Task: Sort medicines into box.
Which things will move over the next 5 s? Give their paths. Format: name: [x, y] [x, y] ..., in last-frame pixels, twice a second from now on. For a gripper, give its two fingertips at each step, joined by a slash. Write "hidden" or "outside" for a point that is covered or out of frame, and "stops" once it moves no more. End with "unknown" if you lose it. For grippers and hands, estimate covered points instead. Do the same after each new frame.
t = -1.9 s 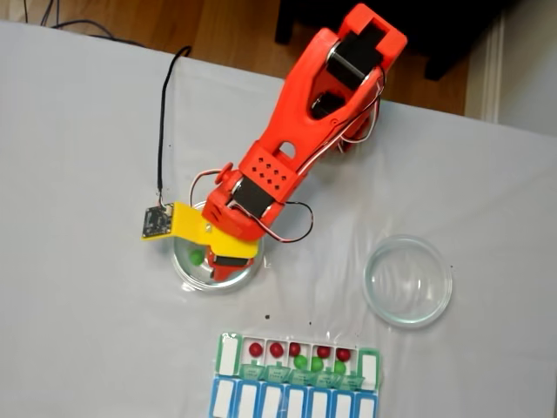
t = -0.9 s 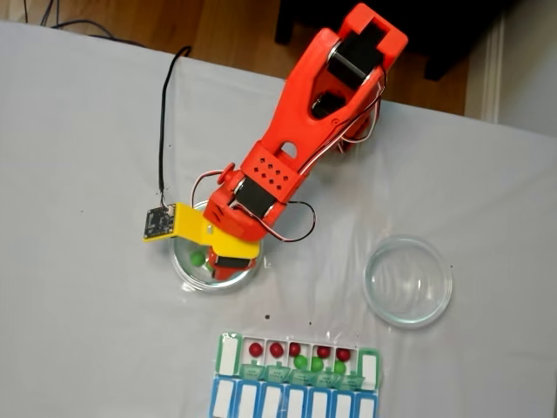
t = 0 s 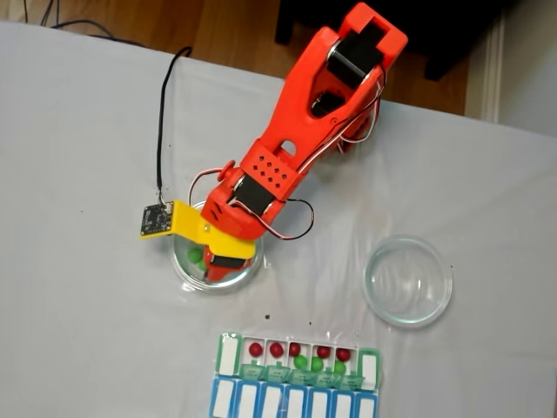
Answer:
green round pill: [195, 254] [196, 256] [196, 256] [195, 255] [195, 255] [195, 255] [195, 255] [195, 255] [195, 248] [196, 242] [196, 240]
red robot gripper: [205, 279]/[212, 259] [211, 277]/[217, 259] [210, 277]/[216, 258] [204, 276]/[212, 257] [201, 276]/[210, 257] [199, 275]/[208, 256] [208, 275]/[216, 257] [205, 275]/[213, 256] [201, 274]/[208, 257] [203, 271]/[210, 258] [226, 292]/[231, 281]

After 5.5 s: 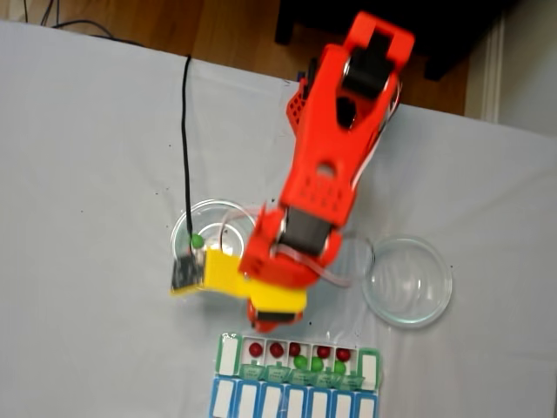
red robot gripper: [256, 327]/[260, 315] [263, 352]/[266, 339] [268, 363]/[270, 350] [269, 366]/[272, 350] [275, 361]/[279, 345] [260, 303]/[266, 288] [222, 240]/[230, 227] [195, 226]/[206, 213] [200, 241]/[208, 227] [198, 257]/[206, 240] [195, 257]/[204, 239]

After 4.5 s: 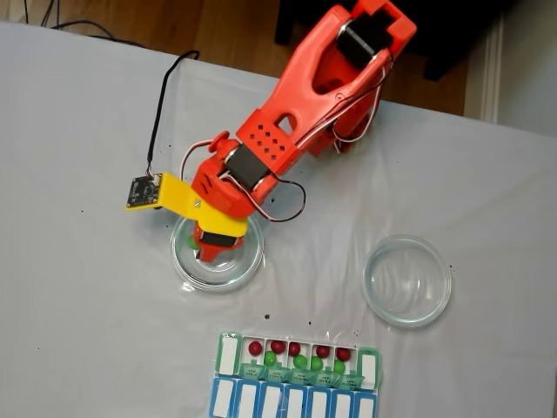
green round pill: [195, 242] [195, 242] [193, 242] hidden [192, 253] [191, 251] hidden [213, 265] [214, 267] [217, 268] hidden
red robot gripper: [198, 258]/[206, 240] [195, 257]/[204, 239] [191, 257]/[201, 238] [188, 262]/[199, 242] [189, 264]/[198, 244] [192, 260]/[201, 243] [190, 265]/[201, 246] [191, 269]/[203, 250] [195, 272]/[207, 253] [199, 275]/[211, 255] [209, 276]/[220, 257]

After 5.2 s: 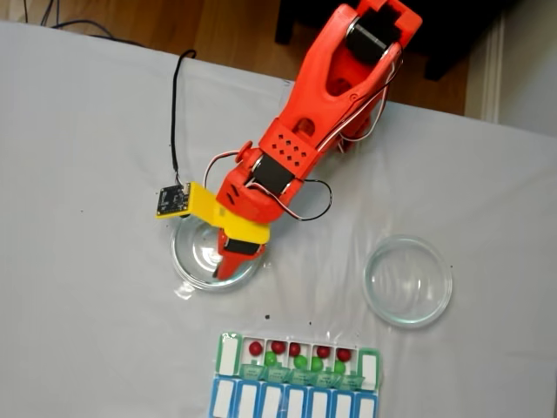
red robot gripper: [215, 277]/[225, 258] [209, 278]/[219, 259] [224, 273]/[229, 255] [233, 272]/[238, 254] [230, 269]/[234, 252] [232, 262]/[235, 246] [234, 261]/[236, 245] [236, 260]/[238, 244] [238, 259]/[239, 243] stops

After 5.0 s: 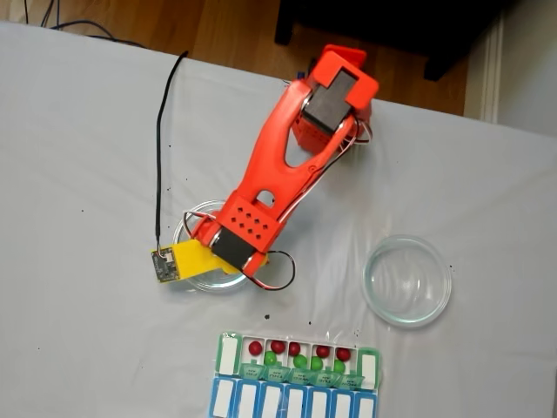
red robot gripper: [241, 256]/[241, 244] [235, 259]/[236, 247] [205, 273]/[210, 261] [240, 331]/[244, 319] [246, 359]/[250, 346] [246, 367]/[250, 350] [249, 365]/[252, 347] [306, 368]/[308, 351] [365, 404]/[364, 388] [360, 403]/[359, 387] [350, 397]/[350, 382]

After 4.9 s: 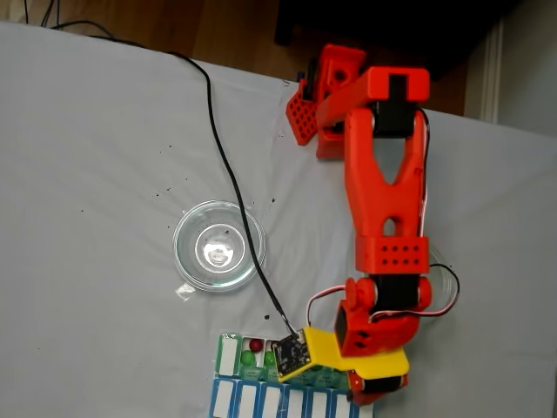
green pill box lid: [351, 381] [351, 381] [351, 381] [348, 378] [345, 369] [345, 367] [345, 367] [345, 367] [345, 367] hidden [345, 367]
green pill box lid: [327, 380] [327, 380] [327, 380] [327, 379] [324, 378] [324, 377] [322, 375] [321, 373] [320, 369] hidden hidden
red robot gripper: [351, 401]/[351, 385] [347, 383]/[347, 369] [348, 383]/[348, 370] [350, 377]/[350, 364] [353, 365]/[353, 352] [359, 380]/[358, 367] [347, 375]/[347, 362] [335, 370]/[336, 358] [341, 368]/[341, 355] [316, 392]/[318, 378] [304, 391]/[305, 378]

